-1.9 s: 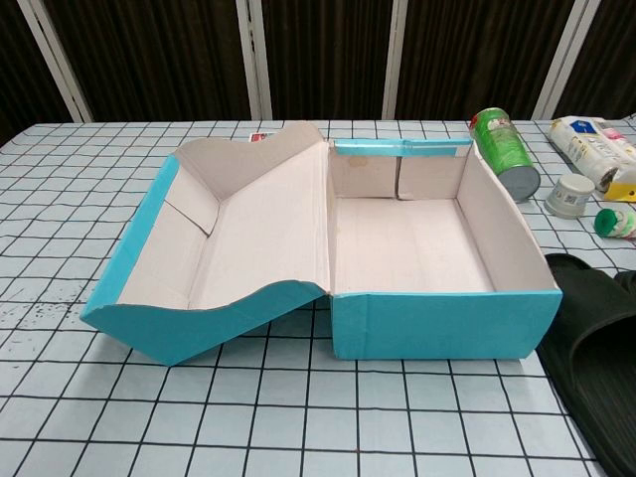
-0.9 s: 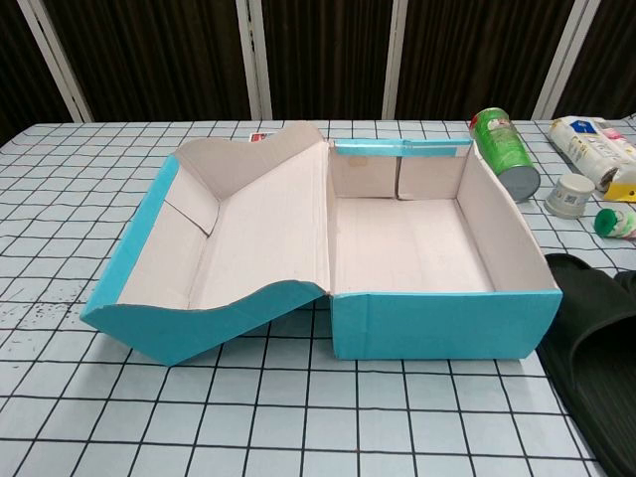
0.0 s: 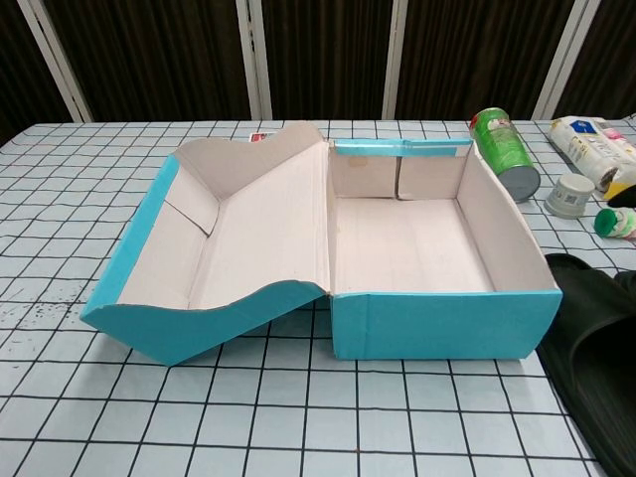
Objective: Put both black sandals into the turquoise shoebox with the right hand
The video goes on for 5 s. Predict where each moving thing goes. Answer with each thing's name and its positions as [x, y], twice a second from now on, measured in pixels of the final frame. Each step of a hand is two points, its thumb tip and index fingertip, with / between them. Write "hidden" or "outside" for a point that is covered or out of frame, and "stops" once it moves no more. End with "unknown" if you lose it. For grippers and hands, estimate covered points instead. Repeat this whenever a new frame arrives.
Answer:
black sandal: [608, 363] [608, 363] [608, 363] [606, 362] [603, 364] [602, 352] [608, 312] [618, 266] [610, 197] [532, 35] [494, 65]
five-fingered robot hand: [634, 323]/[607, 204] [609, 325]/[550, 210] [596, 337]/[539, 229] [584, 332]/[530, 227] [581, 338]/[535, 252] [568, 322]/[539, 248] [590, 283]/[558, 218] [612, 241]/[578, 180] [602, 162]/[566, 102] [515, 15]/[492, 0] [484, 30]/[467, 0]

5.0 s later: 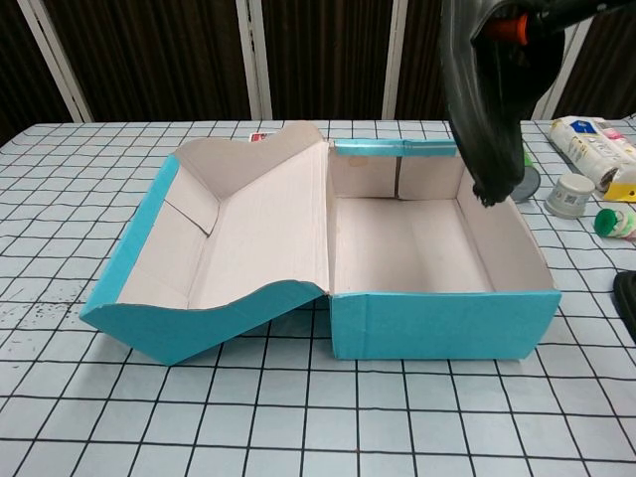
black sandal: [494, 65] [449, 121] [427, 151] [411, 179] [396, 207] [382, 227] [375, 232] [369, 239] [365, 252] [365, 258] [364, 260]
turquoise shoebox: [328, 246] [328, 246] [328, 246] [328, 246] [328, 250] [327, 260] [322, 263] [318, 264] [315, 270] stops
five-fingered robot hand: [484, 30]/[467, 0] [452, 91]/[439, 2] [429, 120]/[422, 43] [414, 153]/[405, 78] [396, 187]/[380, 111] [381, 206]/[360, 134] [370, 213]/[351, 144] [363, 221]/[346, 154] [360, 235]/[348, 170] [365, 240]/[349, 179] [365, 244]/[348, 185]

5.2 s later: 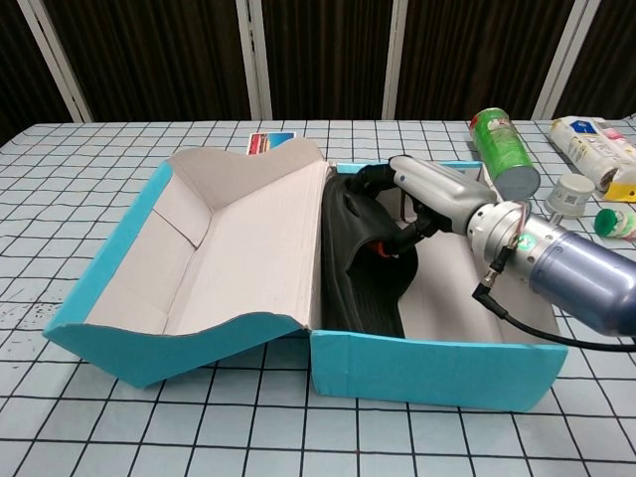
five-fingered robot hand: [365, 246]/[348, 187] [365, 246]/[347, 187] [366, 248]/[345, 179] [373, 254]/[345, 178] [386, 254]/[349, 166] [399, 236]/[356, 135] [428, 182]/[382, 72] [560, 106]/[542, 0] outside outside outside

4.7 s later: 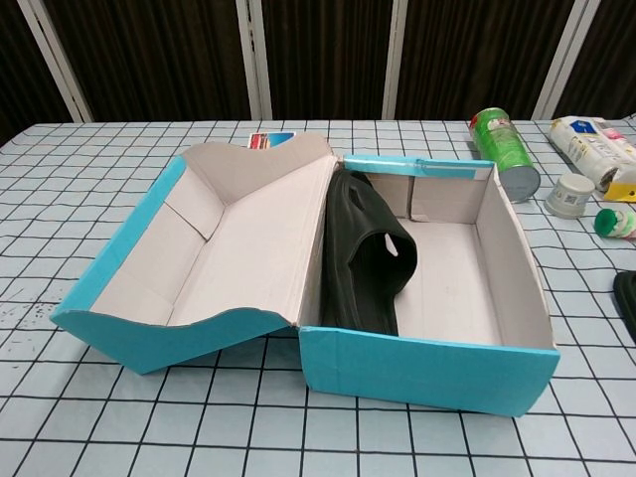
black sandal: [363, 256] [363, 256] [363, 256] [363, 256] [363, 256] [363, 256] [363, 256] [363, 256] [368, 255] [384, 247] [396, 246]
black sandal: [632, 308] [632, 308] [630, 303] [629, 231] [616, 91] [542, 107] [495, 147] [484, 202] [467, 219] [460, 225] [452, 234]
turquoise shoebox: [315, 269] [315, 269] [315, 269] [315, 269] [315, 269] [315, 269] [315, 269] [315, 269] [321, 269] [341, 260] [355, 258]
five-fingered robot hand: outside outside outside outside outside [564, 120]/[566, 78] [527, 136]/[527, 119] [525, 185]/[517, 176] [485, 222]/[487, 189] [473, 238]/[487, 198] [464, 254]/[486, 202]

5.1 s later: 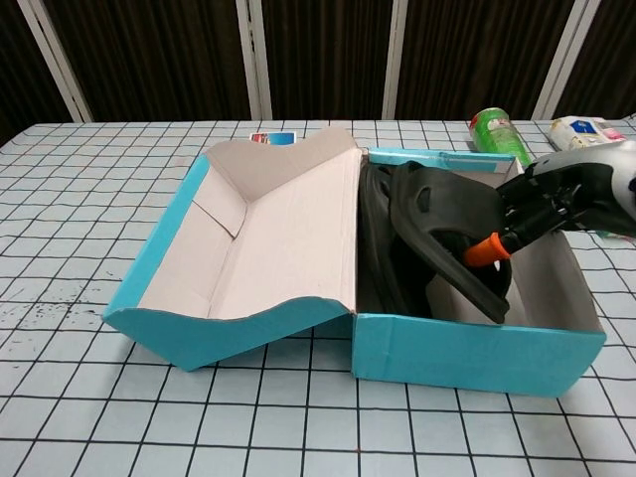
black sandal: [396, 247] [392, 251] [396, 247] [399, 250] [403, 252] [399, 249] [392, 244] [411, 246] [429, 247] stops
black sandal: [450, 236] [440, 245] [446, 246] [448, 253] [452, 256] [451, 251] [449, 242] [469, 243] [485, 247] stops
turquoise shoebox: [357, 259] [353, 263] [359, 260] [360, 264] [364, 267] [361, 263] [354, 256] [374, 258] [392, 260] stops
five-fingered robot hand: [463, 257]/[485, 202] [451, 282]/[471, 217] [461, 288]/[477, 225] [469, 307]/[476, 238] [477, 321]/[477, 248] [475, 312]/[475, 235] [475, 291]/[473, 205] [497, 286]/[484, 194] [516, 289]/[490, 190] [529, 251]/[496, 162] [508, 176]/[481, 133]

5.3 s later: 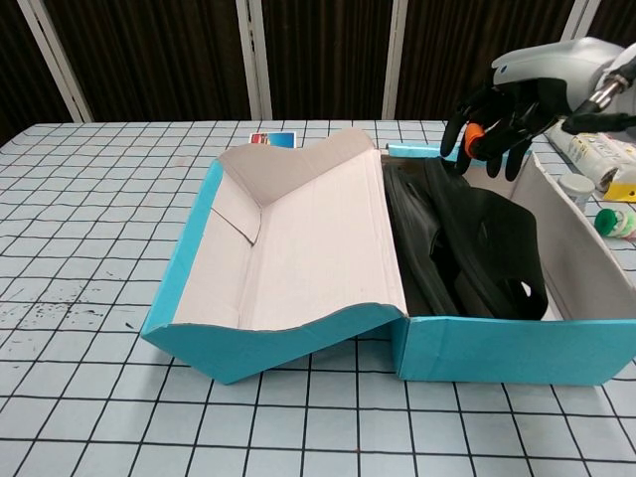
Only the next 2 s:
black sandal: [486, 247] [509, 258] stops
five-fingered robot hand: [469, 144]/[444, 154] [471, 196]/[449, 207] [463, 198]/[447, 204] [493, 132]/[477, 93] outside

